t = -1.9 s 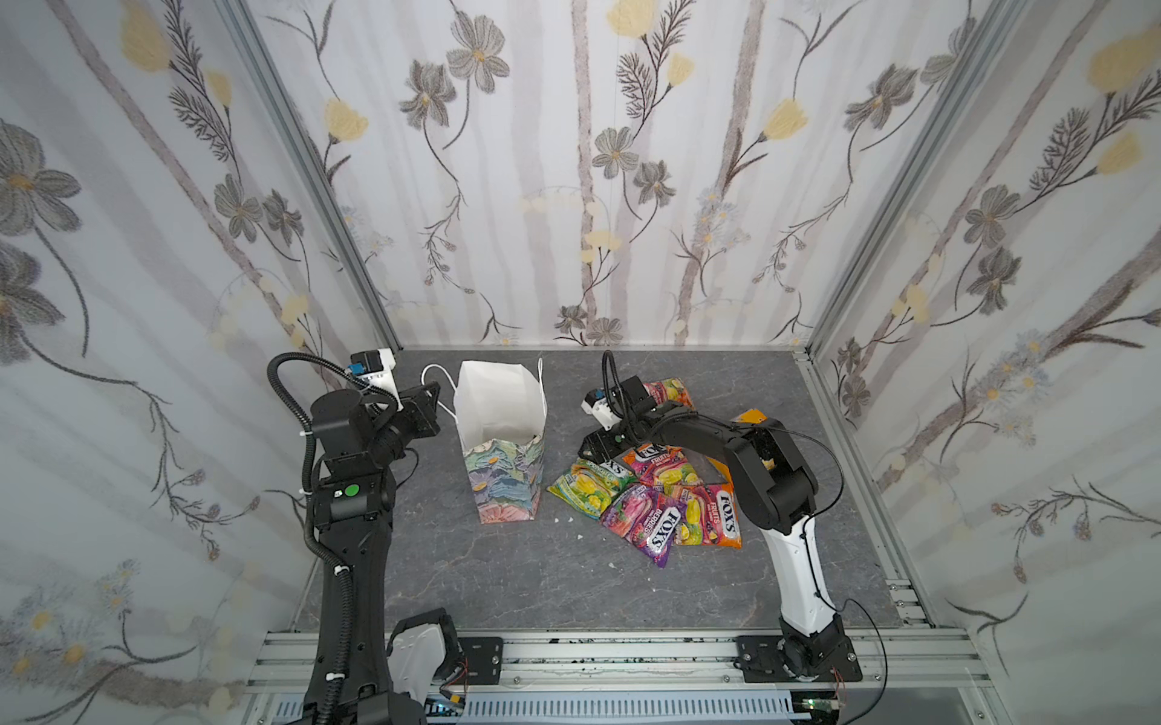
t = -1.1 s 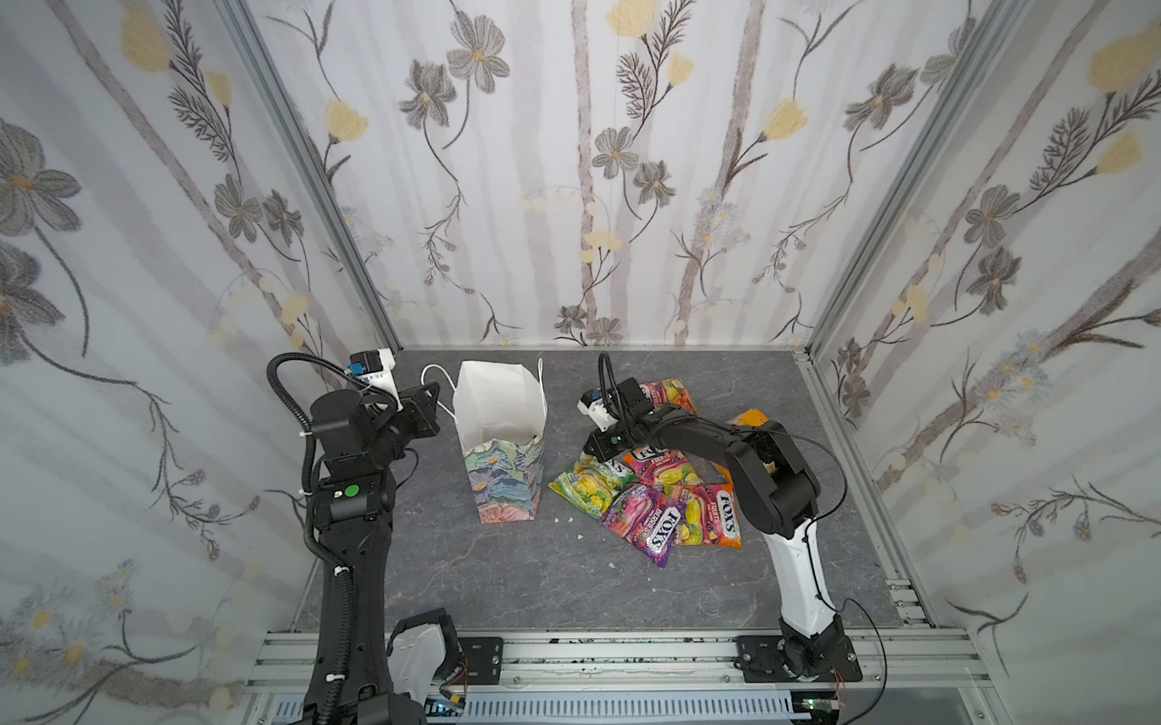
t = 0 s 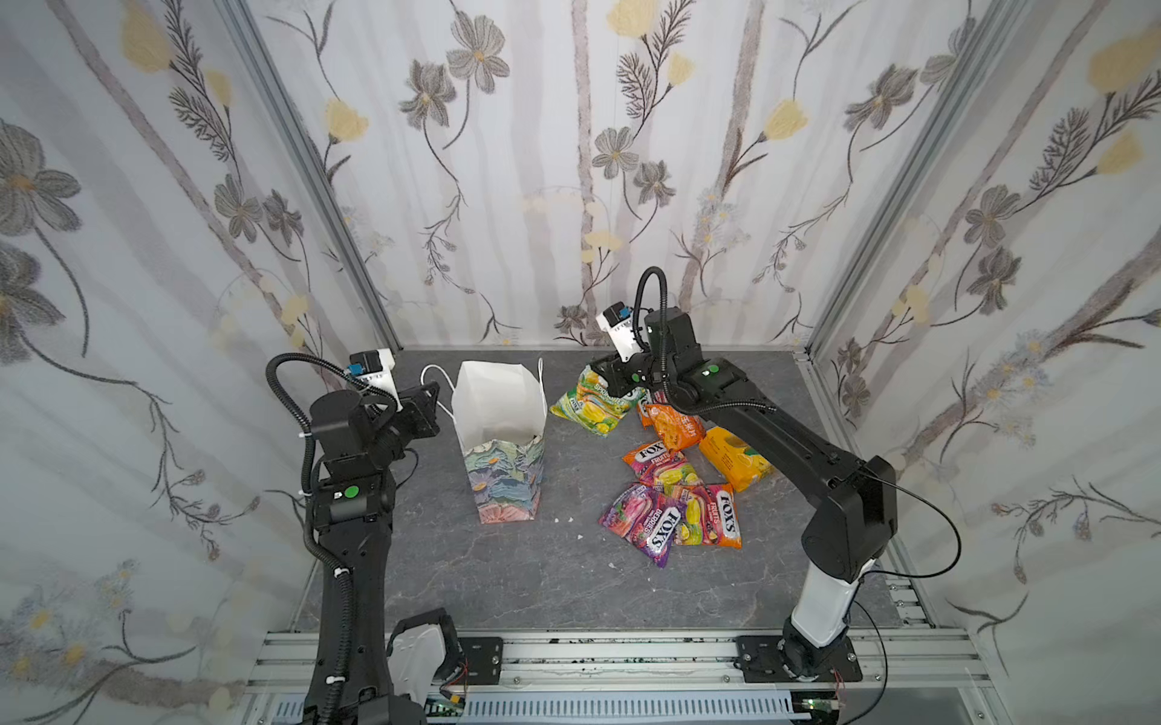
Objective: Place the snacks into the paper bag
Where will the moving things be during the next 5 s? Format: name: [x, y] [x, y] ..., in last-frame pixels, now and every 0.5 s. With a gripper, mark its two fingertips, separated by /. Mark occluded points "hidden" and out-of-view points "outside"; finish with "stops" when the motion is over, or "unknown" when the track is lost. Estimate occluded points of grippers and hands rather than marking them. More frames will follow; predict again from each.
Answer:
green-yellow candy packet: [597, 397] [580, 354] [564, 312] [519, 310] [497, 344] [492, 379] hidden hidden hidden hidden hidden
robot's right gripper: [591, 366]/[592, 366] [593, 315]/[594, 315] [579, 274]/[580, 274] [536, 263]/[536, 263] [509, 302]/[510, 302] [494, 340]/[495, 339] [497, 345]/[497, 345] [487, 355]/[496, 342] [481, 349]/[492, 335] [512, 350]/[526, 333] [617, 381]/[644, 364]

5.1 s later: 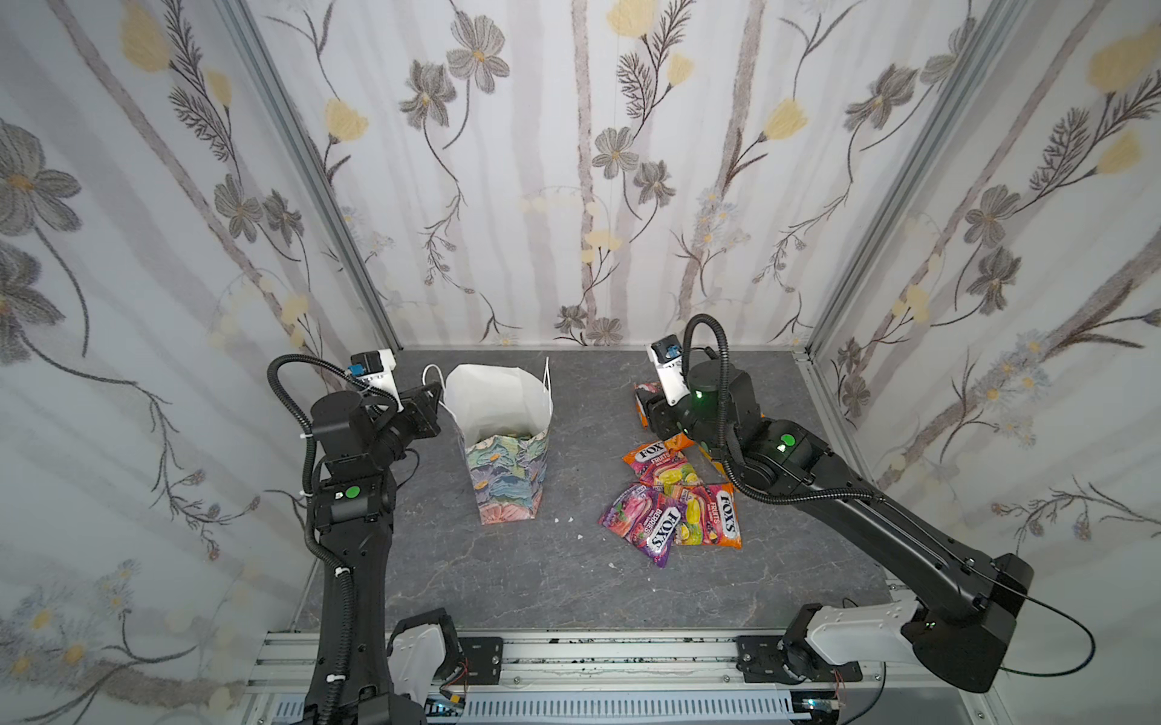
yellow mango candy packet: [749, 446] [749, 446] [749, 446] [749, 446] [749, 447] [749, 448] [749, 448] [747, 449] [742, 447] [732, 439] [718, 419]
robot's right gripper: [637, 391]/[666, 376] [641, 453]/[668, 439] [637, 478]/[662, 464] [670, 456]/[696, 447] [705, 446]/[732, 440] [714, 451]/[736, 444] [721, 450]/[728, 448] [725, 447]/[725, 447] [730, 439]/[730, 439] [735, 425]/[736, 425] [722, 403]/[723, 403]

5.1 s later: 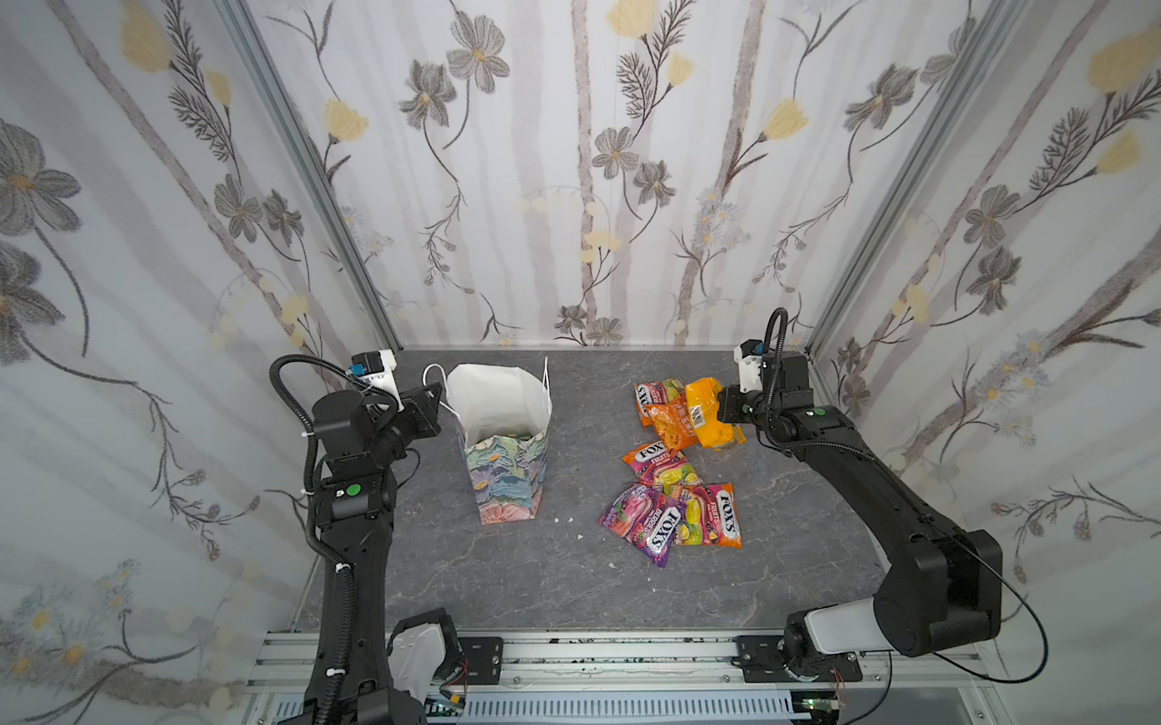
yellow mango candy packet: [715, 413] [691, 388] [660, 391] [615, 432] [597, 448] [597, 448] [597, 448] [598, 447] [595, 433] [604, 406] [588, 377]
robot's right gripper: [718, 396]/[719, 396] [697, 366]/[698, 366] [661, 324]/[662, 324] [640, 338]/[657, 334] [622, 415]/[646, 409] [609, 412]/[632, 407] [601, 415]/[621, 410] [609, 413]/[612, 413] [605, 400]/[605, 400] [604, 375]/[604, 375] [599, 338]/[599, 338]

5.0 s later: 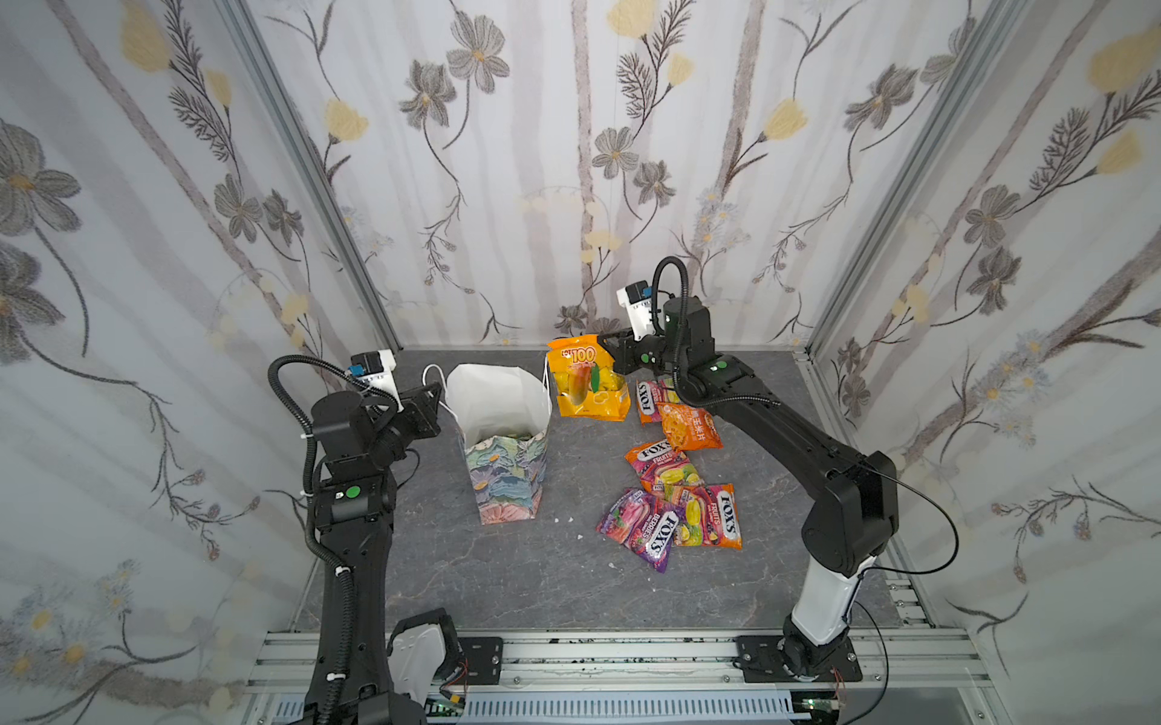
yellow mango candy packet: [588, 377] [588, 345] [567, 322] [541, 310] [511, 340] [502, 373] [504, 408] [506, 433] [506, 440] stops
robot's right gripper: [599, 338]/[599, 338] [598, 300]/[599, 300] [579, 261]/[580, 261] [541, 249]/[542, 248] [501, 270]/[501, 270] [480, 322]/[481, 322] [497, 332]/[498, 331] [494, 336]/[494, 335] [489, 325]/[490, 325] [556, 315]/[570, 306] [623, 380]/[652, 363]

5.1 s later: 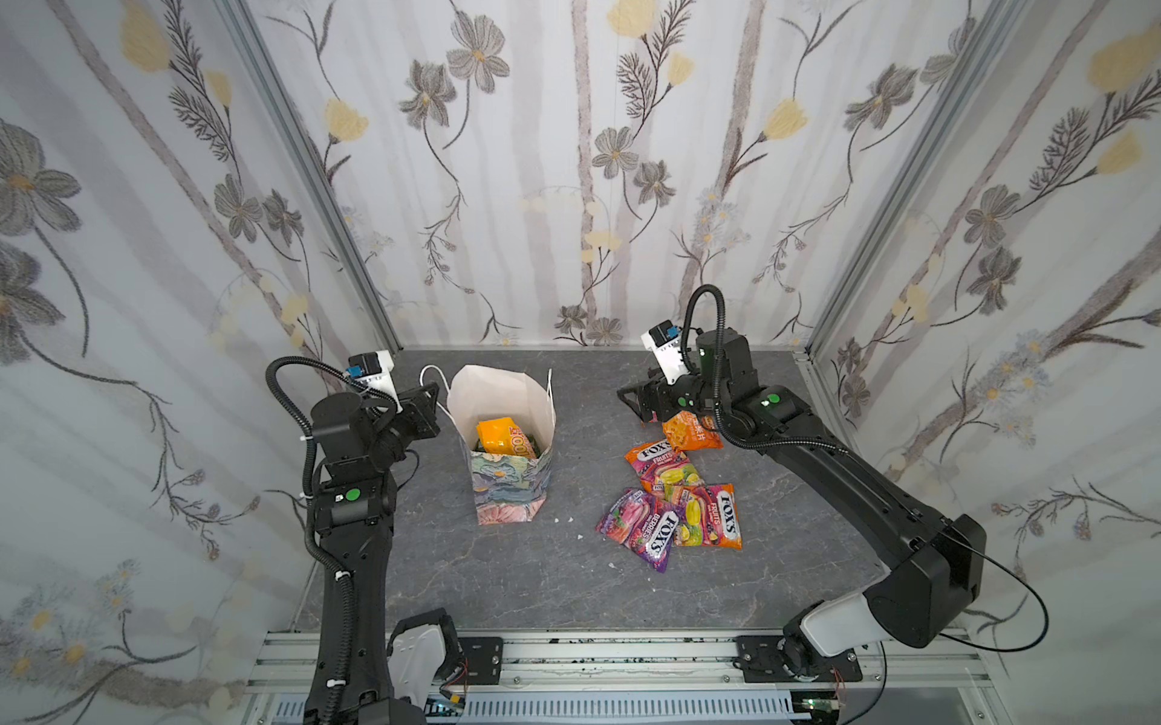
purple Fox's candy packet: [640, 527] [640, 527] [640, 527] [640, 527] [640, 527] [640, 527] [640, 527] [637, 521] [629, 503] [619, 483] [605, 458]
robot's right gripper: [619, 394]/[647, 377] [616, 447]/[642, 432] [621, 481]/[646, 467] [622, 494]/[644, 479] [623, 500]/[645, 485] [624, 504]/[643, 491] [630, 501]/[637, 496] [632, 494]/[633, 493] [623, 477]/[623, 477] [612, 457]/[612, 457] [604, 433]/[605, 433]

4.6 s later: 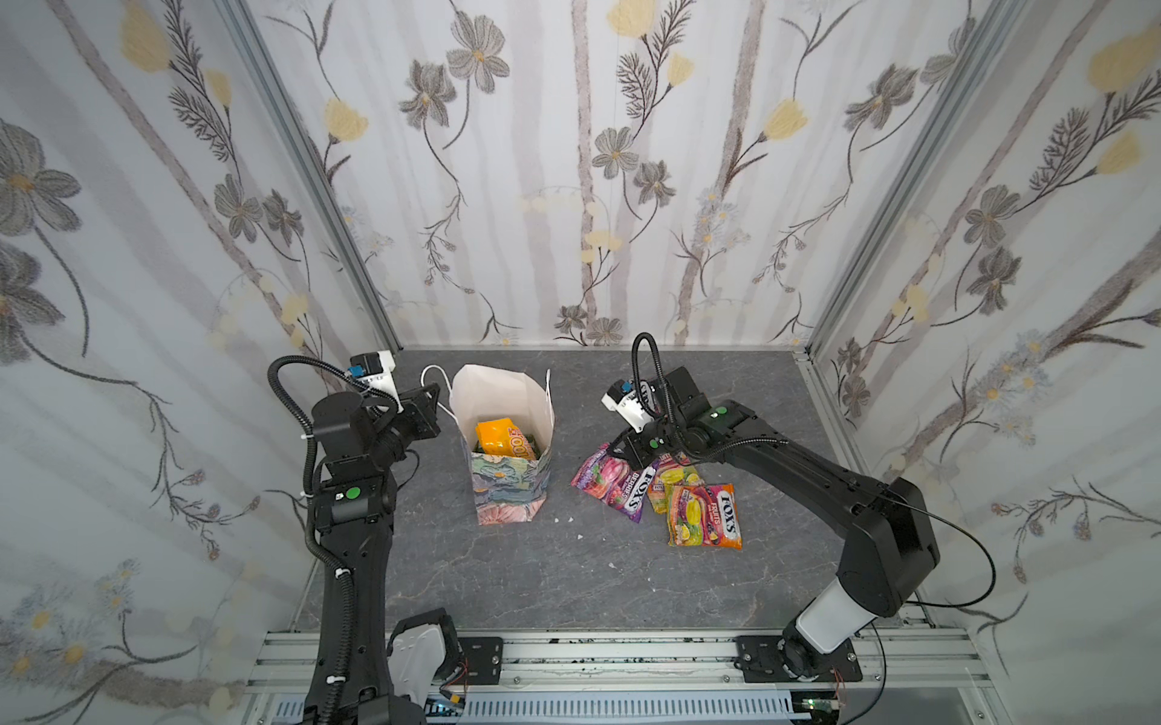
purple Fox's candy packet: [615, 478] [602, 453] [593, 435] [574, 415] [524, 397] [485, 386] [487, 380] [494, 386] [497, 400] hidden hidden
robot's right gripper: [609, 452]/[610, 452] [602, 426]/[603, 425] [596, 406]/[596, 406] [584, 390]/[584, 389] [528, 367]/[528, 367] [488, 359]/[489, 359] [495, 352]/[496, 351] [502, 354]/[503, 353] [501, 361]/[501, 360] [500, 366]/[500, 365] [491, 375]/[502, 360]

